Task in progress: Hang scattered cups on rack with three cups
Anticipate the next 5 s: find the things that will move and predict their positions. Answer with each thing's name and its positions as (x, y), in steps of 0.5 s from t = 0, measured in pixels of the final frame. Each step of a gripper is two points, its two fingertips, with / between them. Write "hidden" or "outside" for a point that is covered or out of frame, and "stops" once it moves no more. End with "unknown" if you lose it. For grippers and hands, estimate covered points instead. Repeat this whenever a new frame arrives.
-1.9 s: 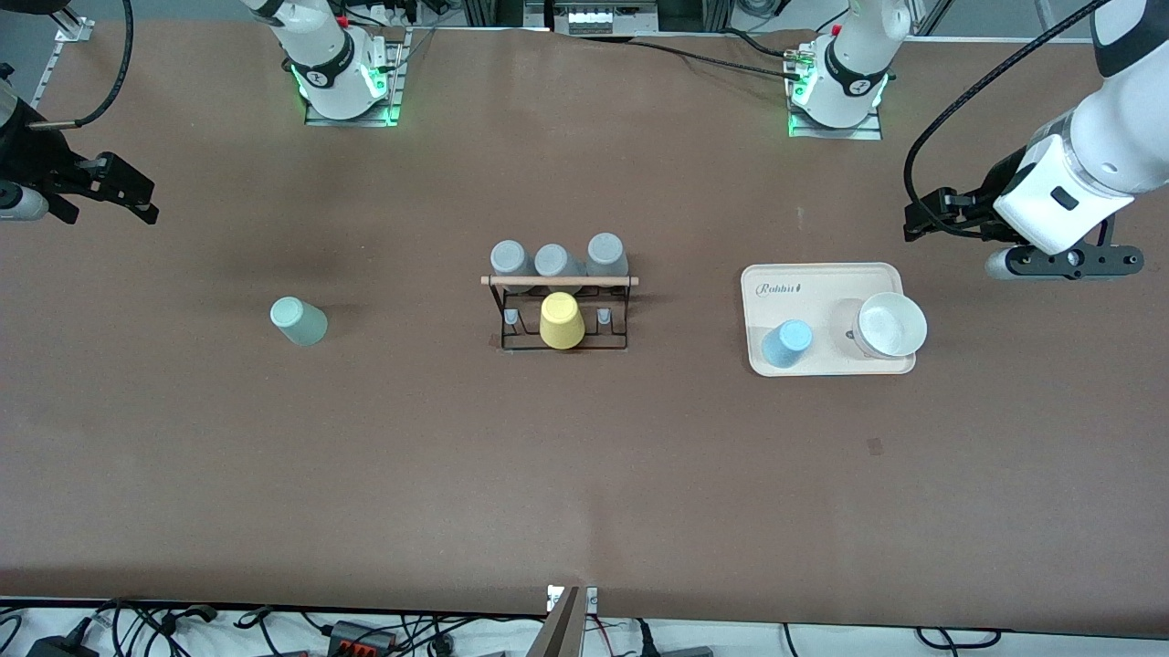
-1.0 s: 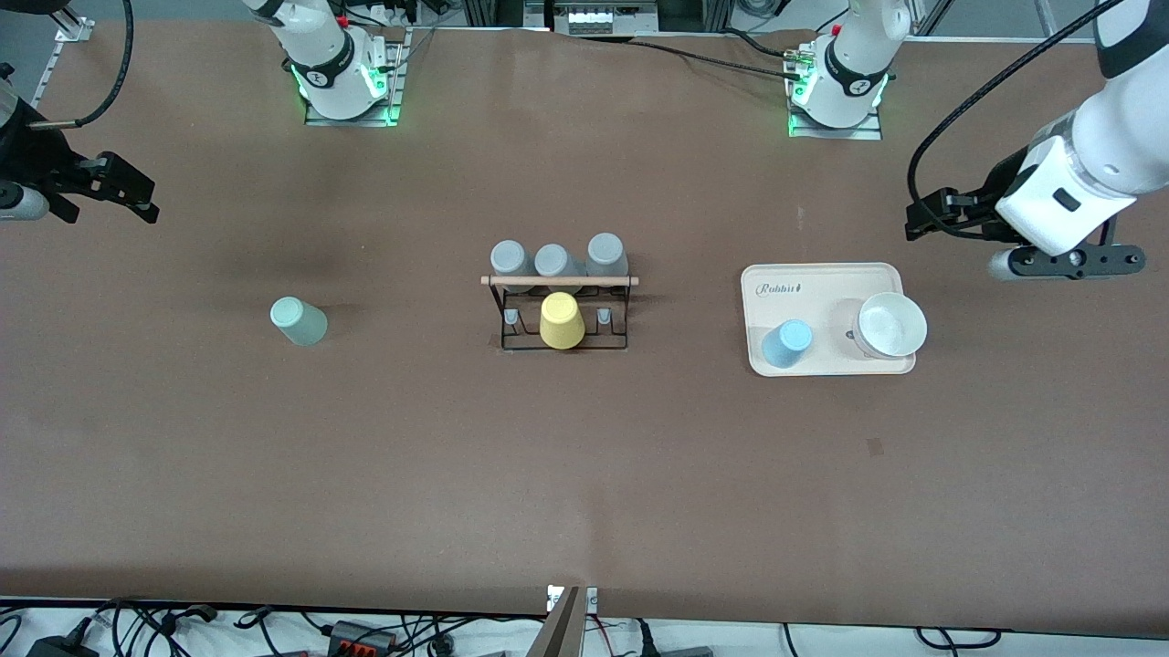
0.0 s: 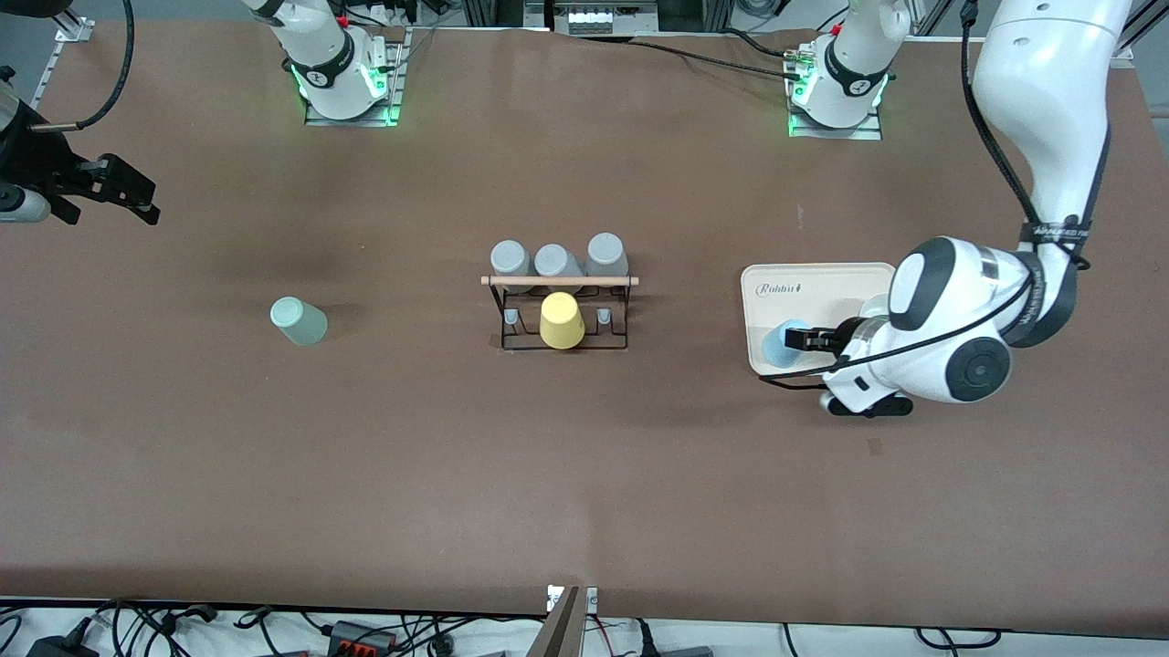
light blue cup: (787, 343) (787, 343) (787, 343) (787, 343) (787, 343) (787, 343) (746, 336) (684, 335) (636, 332) (612, 328) (608, 320)
robot's left gripper: (792, 334)/(843, 334) (780, 334)/(829, 336) (772, 334)/(821, 338) (766, 333)/(815, 337) (776, 337)/(817, 341) (779, 337)/(812, 341) (745, 331)/(779, 335) (677, 330)/(712, 328) (620, 320)/(656, 315) (601, 324)/(636, 318) (598, 316)/(634, 310)
robot's right gripper: (80, 218)/(152, 219) (80, 219)/(153, 220) (88, 226)/(159, 226) (95, 230)/(165, 230) (107, 232)/(177, 231) (111, 233)/(180, 232) (114, 236)/(183, 234) (134, 246)/(199, 245) (138, 248)/(203, 247) (148, 249)/(211, 242) (150, 244)/(212, 238)

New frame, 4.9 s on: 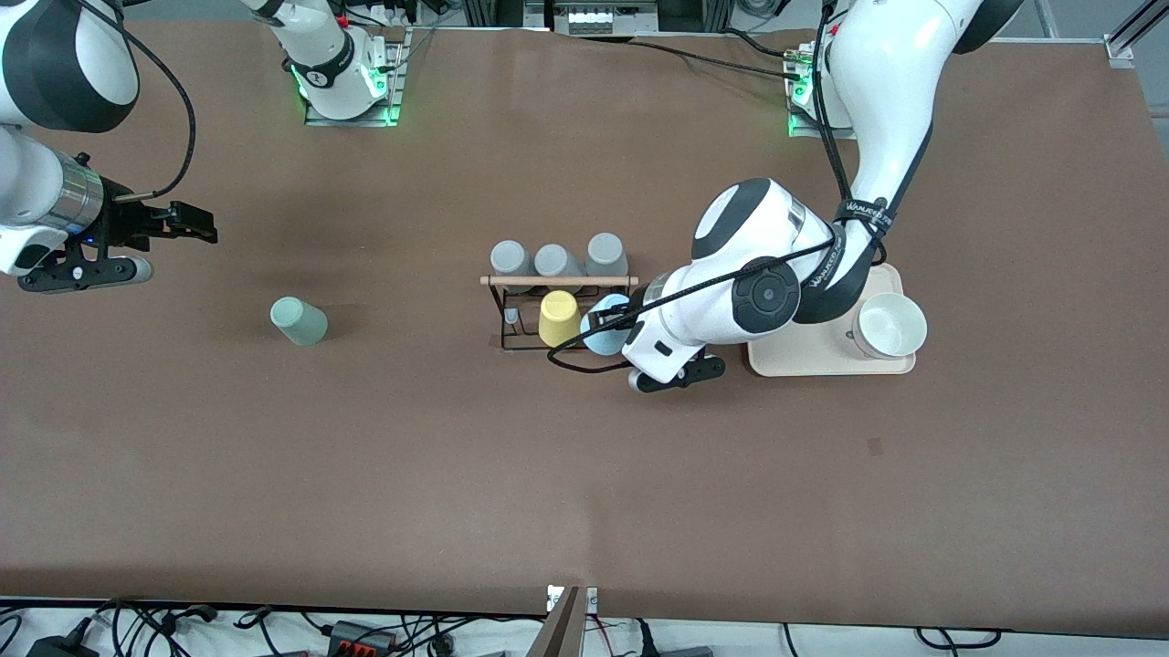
mint green cup: (299, 321) (299, 321) (299, 321) (299, 321) (299, 321) (299, 321) (299, 321) (299, 321) (294, 326) (330, 328) (397, 325)
robot's left gripper: (597, 320)/(632, 314) (596, 300)/(632, 294) (600, 312)/(635, 305) (608, 333)/(660, 323) (757, 337)/(814, 314) (816, 281)/(881, 255) (839, 280)/(907, 261) (830, 252)/(899, 238) (858, 264)/(928, 255) stops
robot's right gripper: (149, 244)/(211, 237) (168, 251)/(228, 246) (184, 266)/(242, 261) (203, 284)/(258, 280) (234, 309)/(285, 307) (256, 313)/(304, 311) (263, 319)/(310, 318) (267, 316)/(313, 316) (275, 320)/(307, 320) (269, 326)/(307, 324) (350, 319)/(391, 315)

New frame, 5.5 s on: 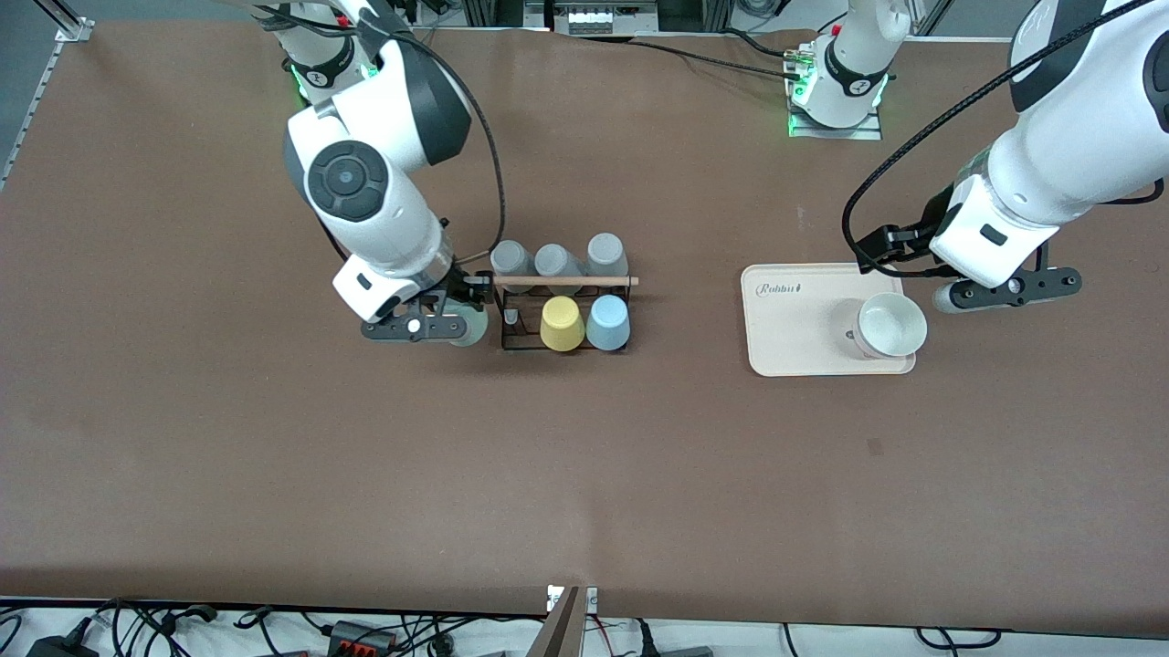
mint green cup: (462, 321) (489, 325) (506, 327) stops
robot's right gripper: (434, 306)/(475, 305) (477, 306)/(516, 307) (480, 308)/(519, 310) (489, 312)/(526, 314) (495, 317)/(532, 319) (489, 316)/(542, 321) (433, 322)/(491, 332) (261, 350)/(321, 364) (138, 330)/(202, 340) (31, 300)/(105, 306) (42, 274)/(116, 278)

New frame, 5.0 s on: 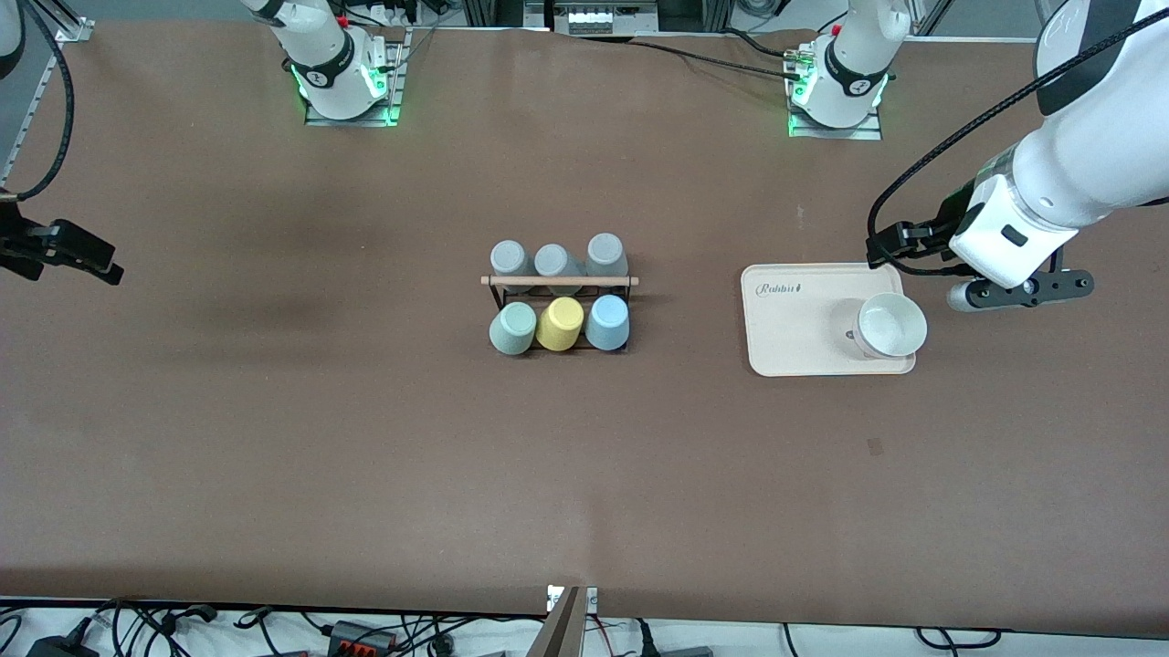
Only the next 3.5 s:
robot's right gripper: (43, 273)/(117, 277) (64, 242)/(136, 244) (61, 238)/(133, 240) (62, 238)/(134, 240) (59, 238)/(132, 240) (63, 238)/(136, 240) (66, 239)/(138, 240) (74, 233)/(145, 234)

